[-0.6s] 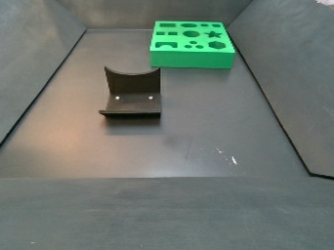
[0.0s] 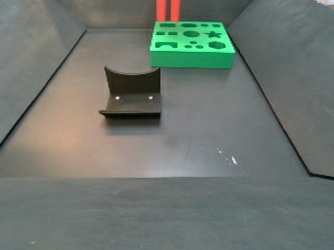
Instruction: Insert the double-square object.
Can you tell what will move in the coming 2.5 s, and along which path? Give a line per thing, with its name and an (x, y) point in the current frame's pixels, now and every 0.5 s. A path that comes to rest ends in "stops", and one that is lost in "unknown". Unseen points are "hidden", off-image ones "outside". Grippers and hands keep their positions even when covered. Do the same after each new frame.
red double-square peg: (168, 0) (168, 1) (166, 2) (166, 2) (166, 11) (164, 21)

